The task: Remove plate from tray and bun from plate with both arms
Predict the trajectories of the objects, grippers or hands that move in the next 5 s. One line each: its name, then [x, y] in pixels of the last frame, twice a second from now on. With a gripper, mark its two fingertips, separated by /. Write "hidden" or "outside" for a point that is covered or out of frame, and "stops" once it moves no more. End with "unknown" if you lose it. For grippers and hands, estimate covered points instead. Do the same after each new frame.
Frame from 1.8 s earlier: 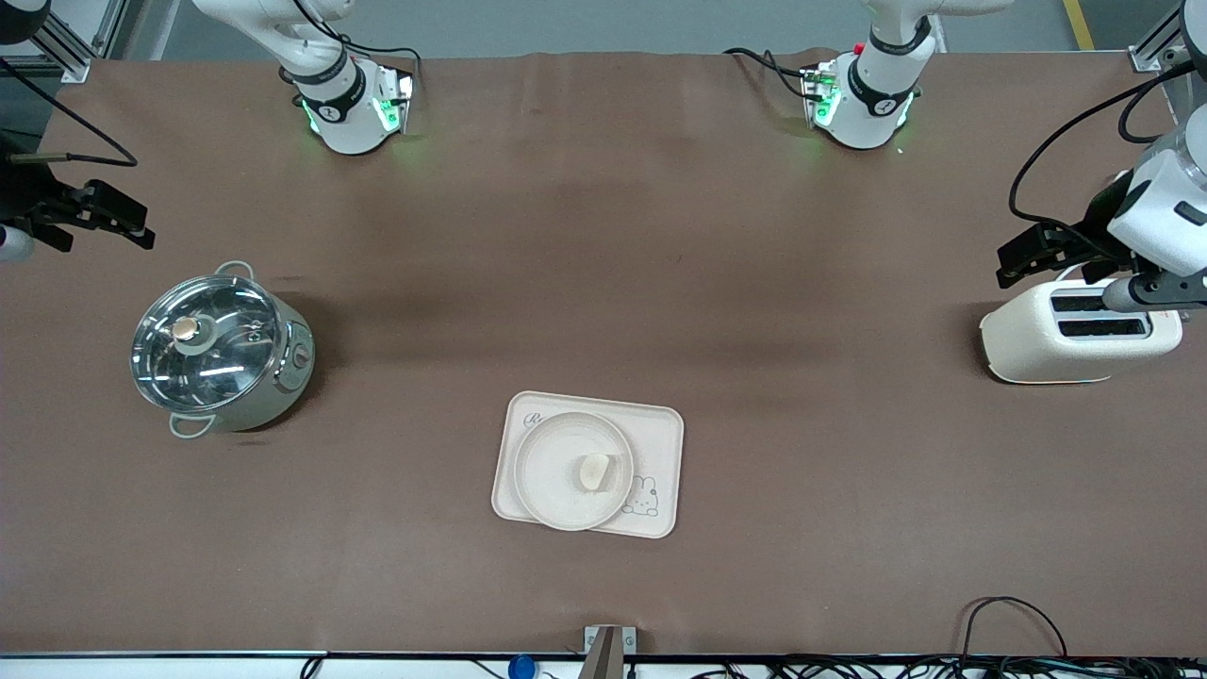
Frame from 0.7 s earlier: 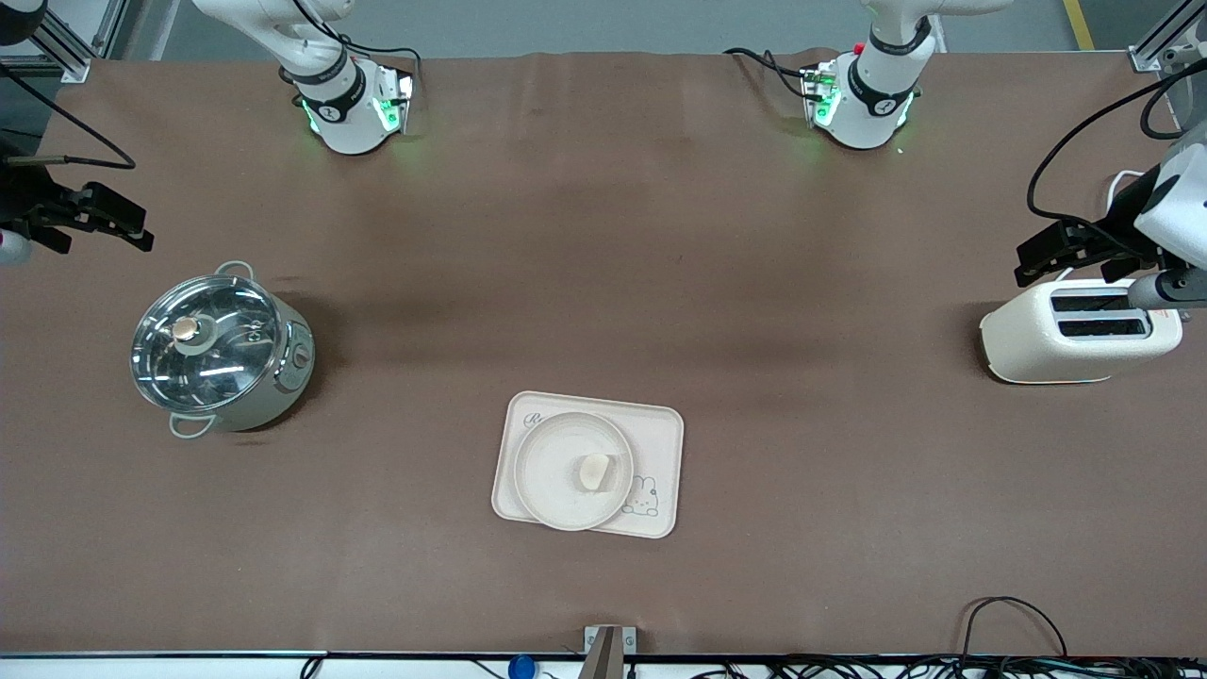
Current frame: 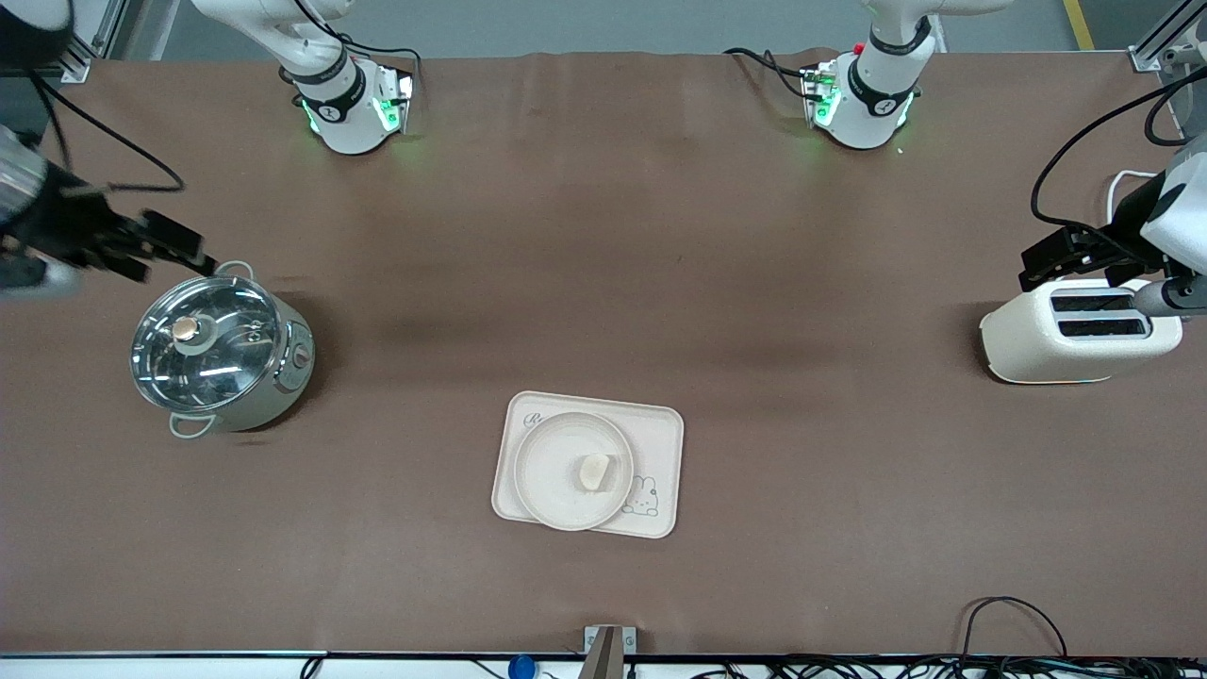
round cream plate: [573, 470] [573, 470] [573, 470] [573, 470] [573, 470] [581, 484] [623, 414] [640, 342] [653, 290] stops
small white bun: [596, 471] [596, 471] [596, 471] [596, 471] [596, 471] [601, 490] [646, 422] [662, 347] [673, 293] stops
robot's left gripper: [1024, 286]/[1103, 282] [1024, 288]/[1103, 284] [1026, 289]/[1104, 285] [1026, 289]/[1104, 285] [1026, 289]/[1104, 285] [1025, 290]/[1104, 285] [1024, 292]/[1097, 287] [933, 315]/[999, 310] [802, 359]/[861, 351] [711, 333]/[763, 324] [670, 300]/[718, 292]
robot's right gripper: [146, 274]/[209, 270] [393, 425]/[435, 427] [468, 481]/[495, 485] [494, 481]/[519, 485] [512, 479]/[528, 481] [524, 479]/[526, 480] [565, 412]/[567, 412] [596, 313]/[598, 313] [598, 294]/[602, 293] [572, 309]/[608, 306] [467, 367]/[517, 368]

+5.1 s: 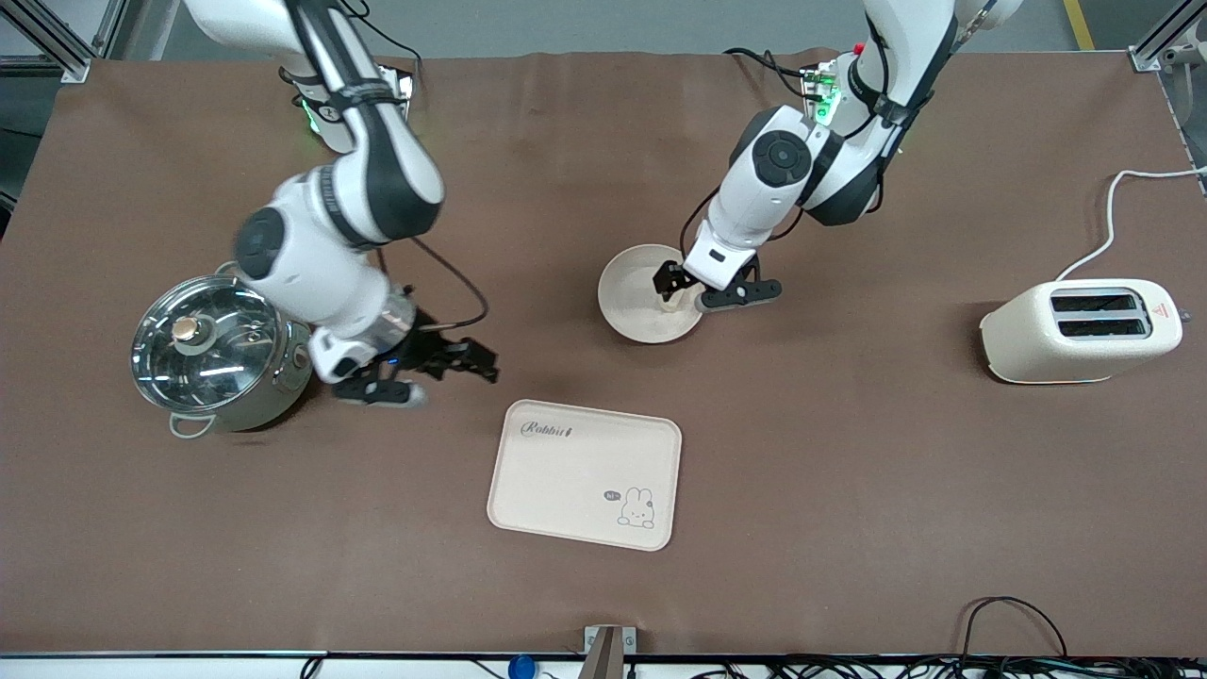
small white bun: [673, 294] [673, 294] [673, 294] [673, 294] [681, 309] [722, 351] [830, 397] [838, 415] [830, 418] stops
robot's left gripper: [665, 297]/[712, 289] [639, 291]/[684, 284] [646, 286]/[690, 280] [650, 289]/[683, 286] [658, 293]/[675, 291] [705, 343]/[725, 341] [830, 395]/[849, 396] [825, 404]/[843, 407] [817, 409]/[845, 412] [856, 417]/[914, 421] [977, 301]/[1059, 298]
robot's right gripper: [445, 374]/[494, 377] [283, 390]/[340, 396] [130, 332]/[201, 336] [67, 275]/[144, 276] [66, 251]/[144, 253] stops

